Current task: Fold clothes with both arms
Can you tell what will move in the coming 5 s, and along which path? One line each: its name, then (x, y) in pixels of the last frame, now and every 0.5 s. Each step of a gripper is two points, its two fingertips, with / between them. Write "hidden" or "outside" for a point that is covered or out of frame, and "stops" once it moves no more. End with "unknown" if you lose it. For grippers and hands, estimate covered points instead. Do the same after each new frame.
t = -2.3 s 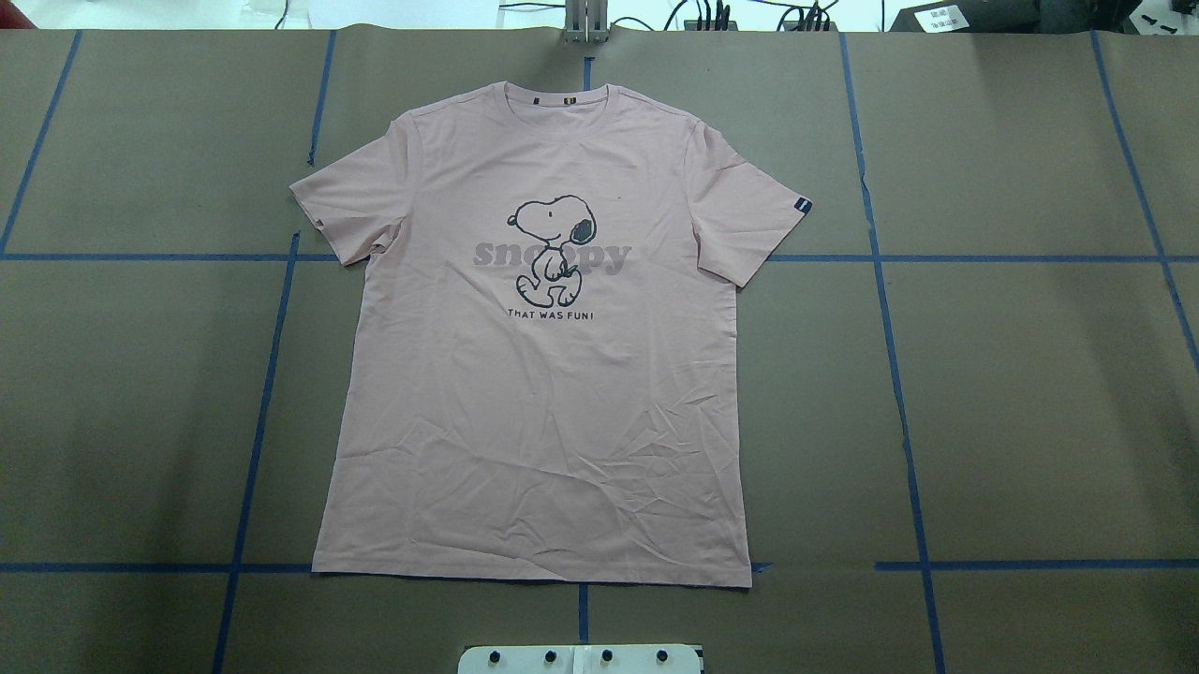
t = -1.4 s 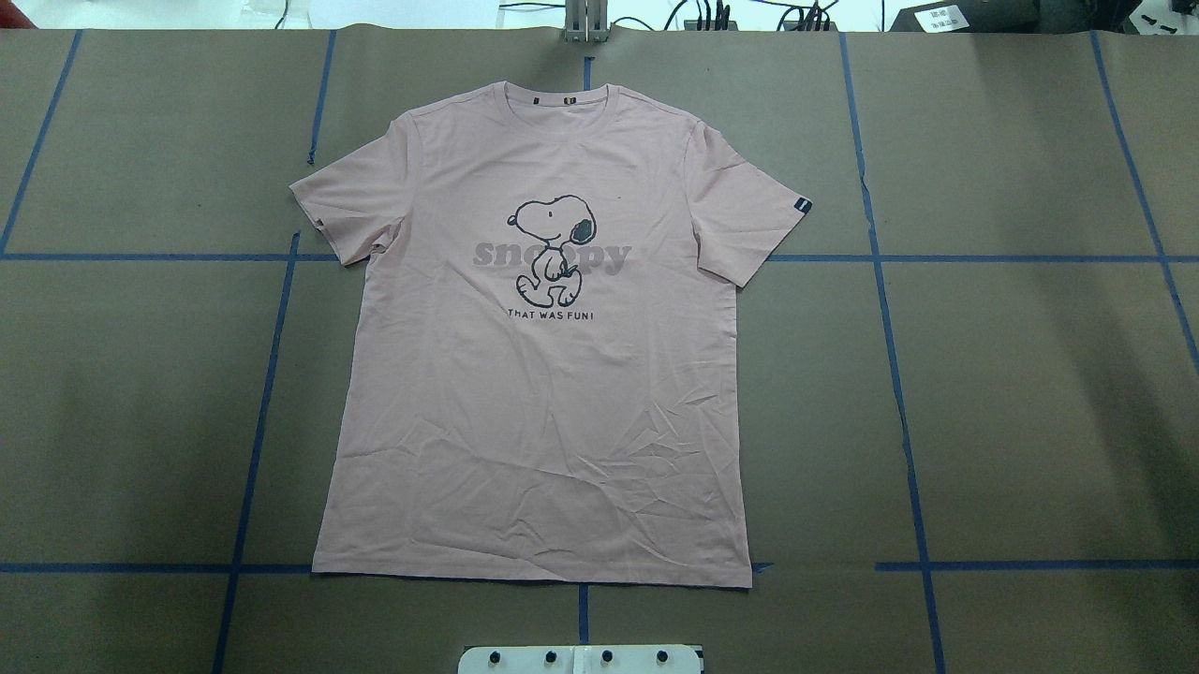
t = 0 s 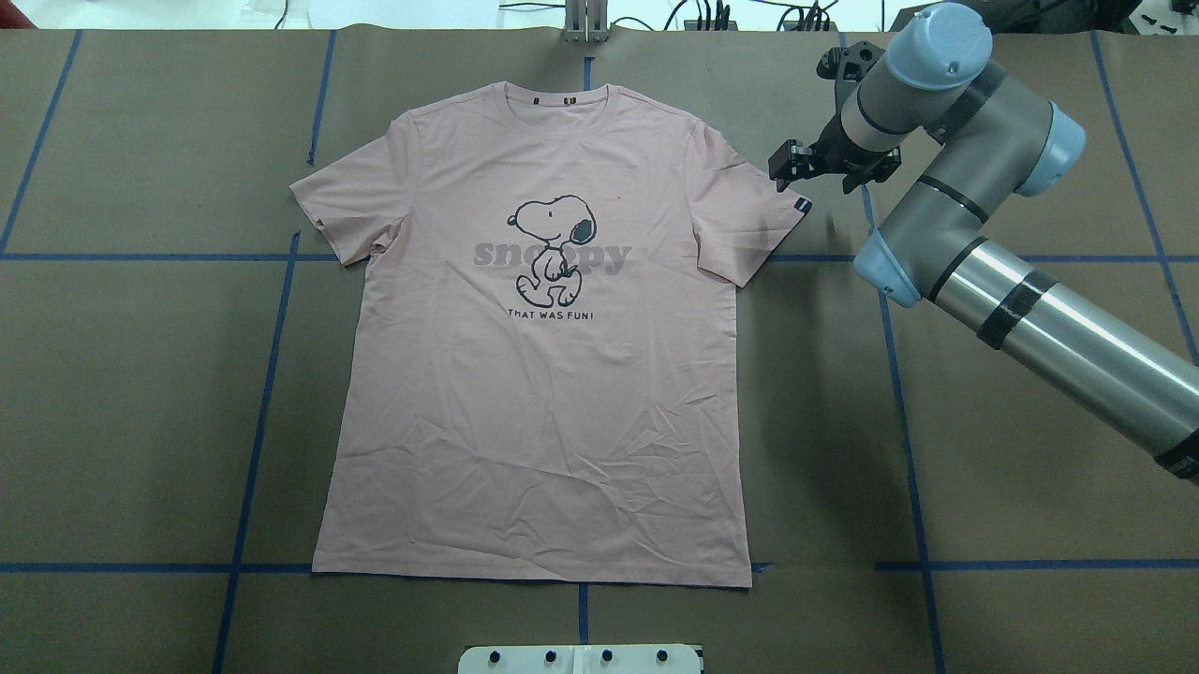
robot's left gripper: outside outside outside outside outside outside outside outside outside/(60, 113) (202, 151)/(270, 148) (263, 176)/(324, 171)
robot's right gripper: (780, 188)/(840, 189) (774, 207)/(834, 206) (766, 203)/(823, 202) (774, 202)/(816, 201) (787, 199)/(788, 199) (735, 184)/(736, 184) (654, 160)/(655, 160) (616, 167)/(627, 166) (596, 172)/(645, 170) (640, 195)/(707, 199) (687, 193)/(756, 200)

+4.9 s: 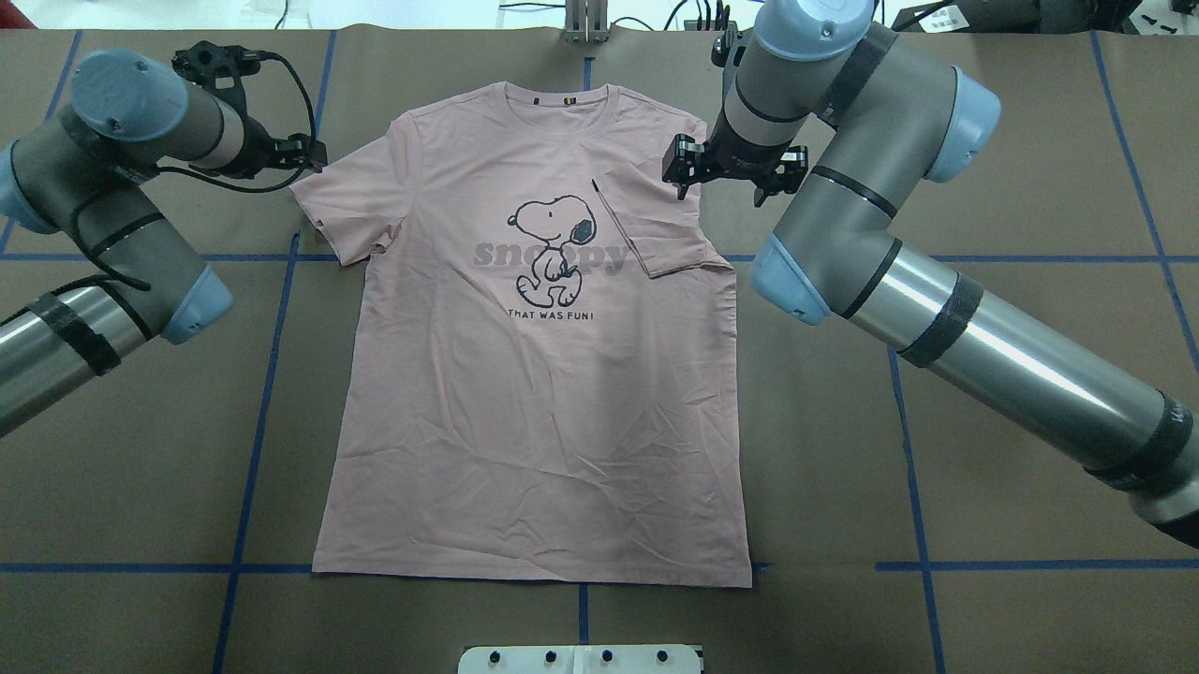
robot's left gripper: (256, 172)/(318, 167) (272, 185)/(328, 182) (275, 189)/(321, 186) (295, 189)/(308, 188) (314, 184)/(314, 184) (403, 169)/(403, 168) (509, 162)/(509, 162) (513, 178)/(535, 170) (475, 200)/(535, 180) (373, 257)/(440, 243) (275, 300)/(347, 295)
robot's right gripper: (682, 195)/(751, 201) (695, 188)/(765, 195) (695, 187)/(765, 194) (697, 186)/(767, 194) (701, 188)/(771, 196) (707, 192)/(776, 199) (712, 195)/(781, 202) (712, 197)/(781, 205) (707, 231)/(775, 240) (714, 364)/(785, 376) (714, 518)/(787, 533)

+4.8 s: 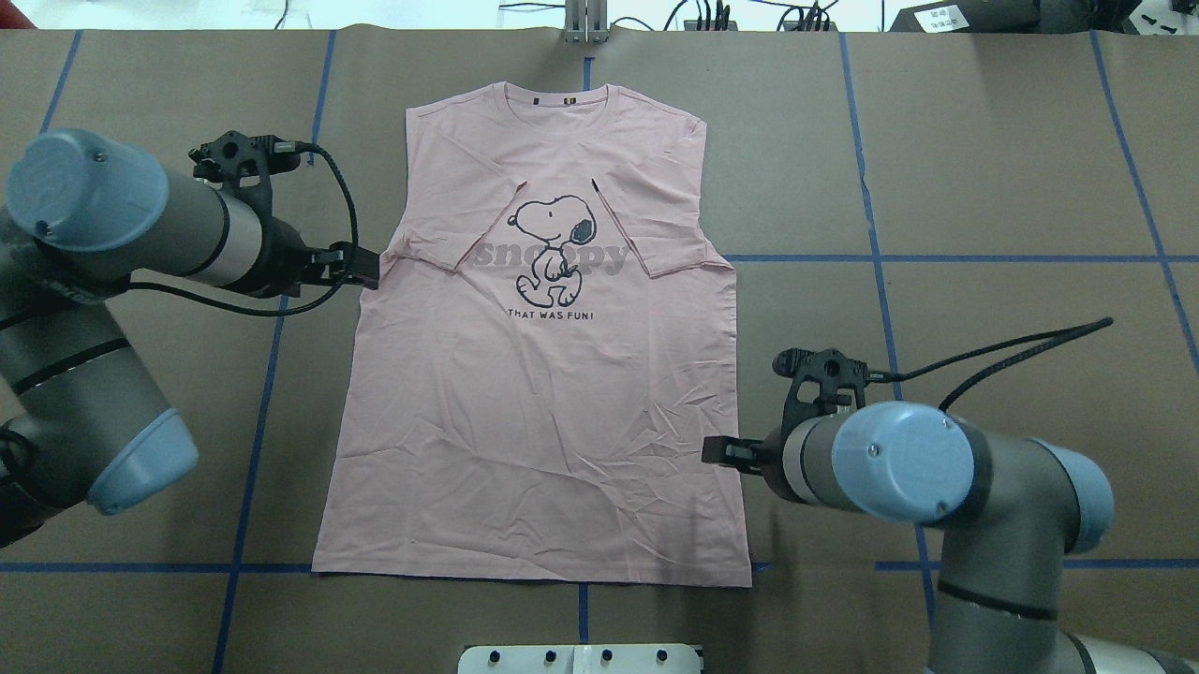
robot's left gripper: (306, 286)/(377, 280) (269, 302)/(342, 298) (268, 302)/(340, 298) (267, 302)/(339, 298) (267, 303)/(339, 298) (266, 303)/(339, 298) (269, 301)/(342, 297) (272, 302)/(345, 296) (271, 366)/(343, 346) (295, 525)/(366, 492) (300, 564)/(369, 528)
robot's right gripper: (719, 454)/(791, 467) (713, 551)/(786, 566) (718, 582)/(790, 594) (726, 583)/(775, 591) (729, 575)/(774, 583) (726, 577)/(766, 584) (732, 578)/(751, 582) (735, 574)/(738, 575) (729, 557)/(730, 558) (725, 544)/(727, 544) (725, 538)/(727, 539)

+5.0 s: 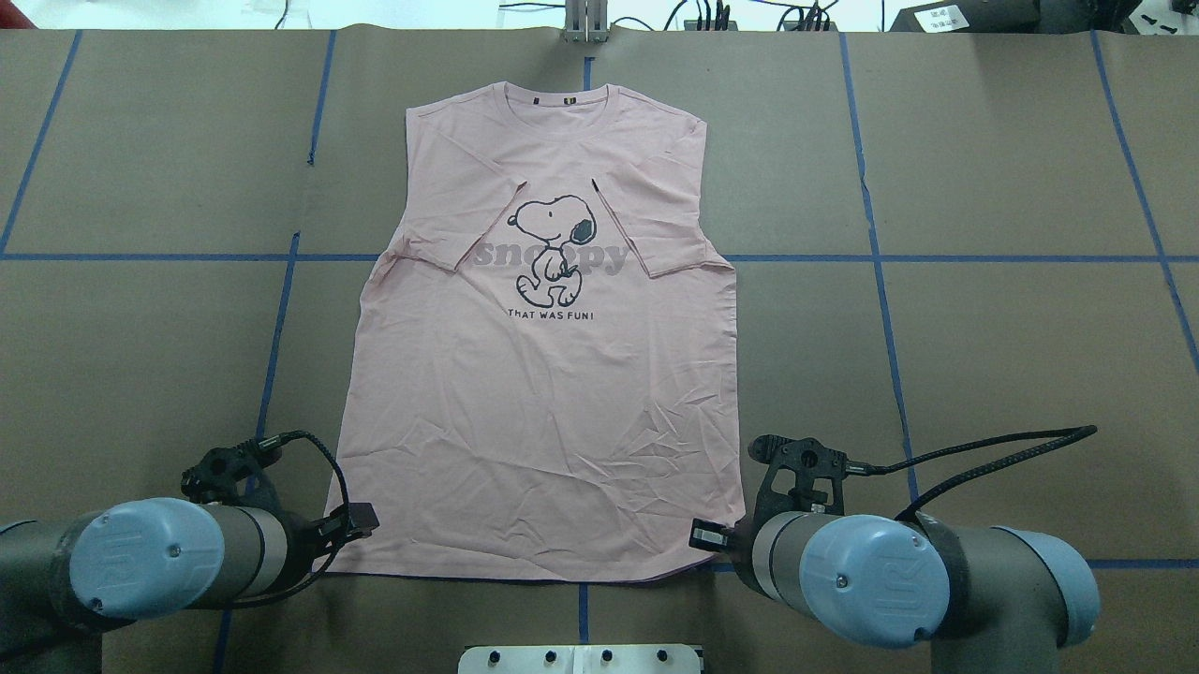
pink Snoopy T-shirt: (543, 341) (543, 341) (543, 341) (543, 342) (544, 350) (545, 359) (547, 385) (553, 421) (553, 376) (554, 341) (552, 320)
robot's left gripper: (299, 564)/(368, 528) (291, 559)/(359, 524) (292, 559)/(358, 525) (313, 551)/(343, 535) (330, 544)/(331, 543) (330, 546)/(331, 546) (316, 590)/(317, 590) (298, 635)/(299, 634) (308, 517)/(309, 517) (333, 355)/(334, 355) (338, 247)/(339, 247)
robot's right gripper: (725, 538)/(727, 539) (725, 538)/(727, 538) (726, 536)/(728, 537) (727, 536)/(728, 536) (728, 533)/(730, 533) (738, 527)/(740, 527) (769, 588)/(772, 589) (812, 659)/(815, 660) (774, 505)/(776, 506) (758, 320)/(760, 320) (731, 234)/(733, 234)

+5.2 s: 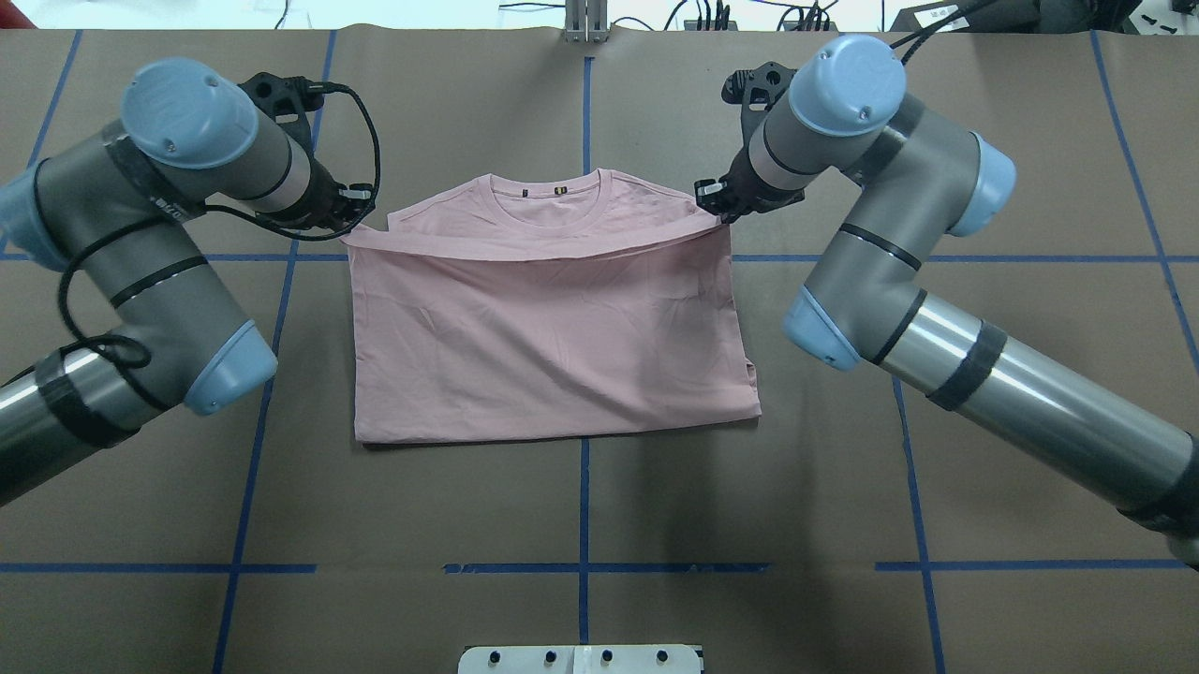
pink Snoopy T-shirt: (551, 313) (540, 295) (541, 291) (541, 290) (541, 290) (541, 290) (541, 290) (541, 290) (541, 290) (544, 292) (585, 326)
robot's left gripper: (344, 226)/(345, 226) (336, 207)/(337, 207) (347, 198)/(348, 198) (355, 190)/(356, 190) (356, 187)/(363, 186) (334, 186)/(388, 177) (329, 181)/(395, 168) (337, 190)/(403, 173) (345, 196)/(411, 178) stops
robot's right gripper: (725, 218)/(726, 217) (726, 189)/(728, 189) (722, 170)/(723, 170) (715, 171)/(717, 171) (707, 179)/(716, 179) (690, 197)/(746, 200) (702, 287)/(768, 302) (689, 350)/(755, 364) (698, 370)/(760, 382) (716, 378)/(734, 381) (733, 382)/(734, 382)

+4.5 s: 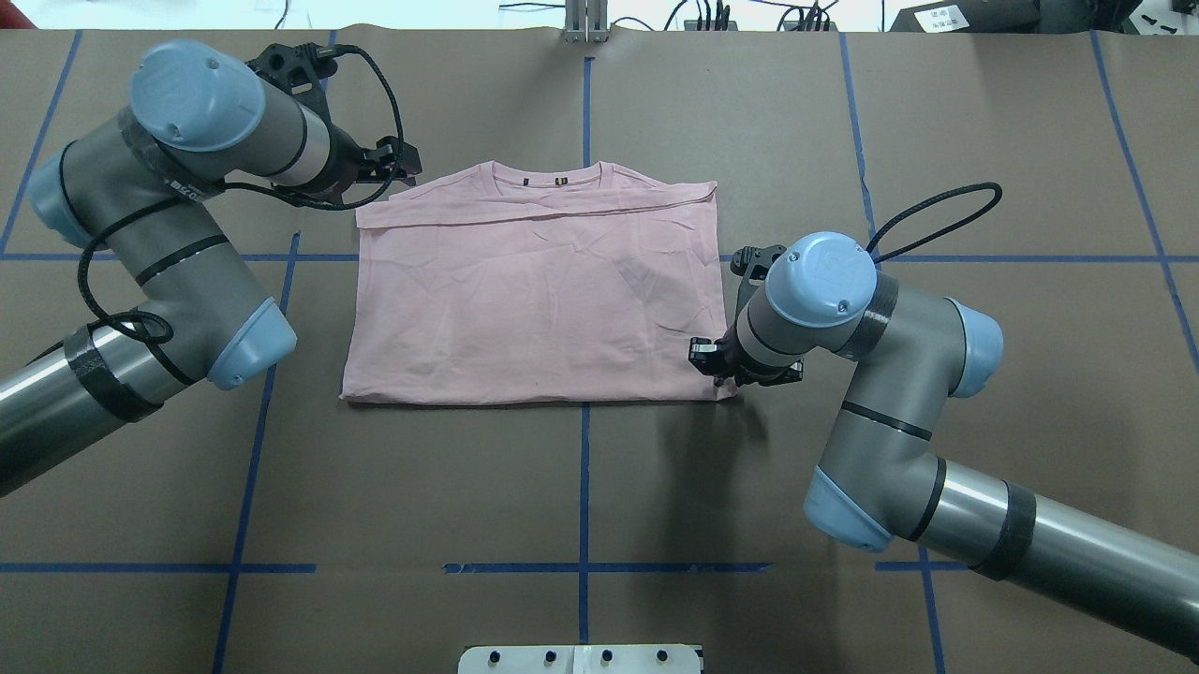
pink Snoopy T-shirt: (541, 290) (583, 324) (624, 358) (659, 403) (690, 453) (691, 455) (691, 455) (691, 455) (691, 455) (687, 452) (665, 433)
robot's left gripper: (344, 197)/(411, 179) (345, 197)/(411, 179) (351, 196)/(417, 178) (363, 203)/(430, 186) (394, 263)/(460, 243) (428, 434)/(492, 398) (443, 500)/(503, 459) (440, 491)/(496, 452) (447, 487)/(490, 457) (470, 469)/(471, 468) (446, 364)/(447, 363)
robot's right gripper: (714, 378)/(737, 382) (730, 381)/(731, 381) (799, 453)/(801, 453) (846, 618)/(848, 618) (803, 636)/(858, 646) (760, 511)/(838, 525) (755, 459)/(831, 470) (748, 452)/(825, 463) stops

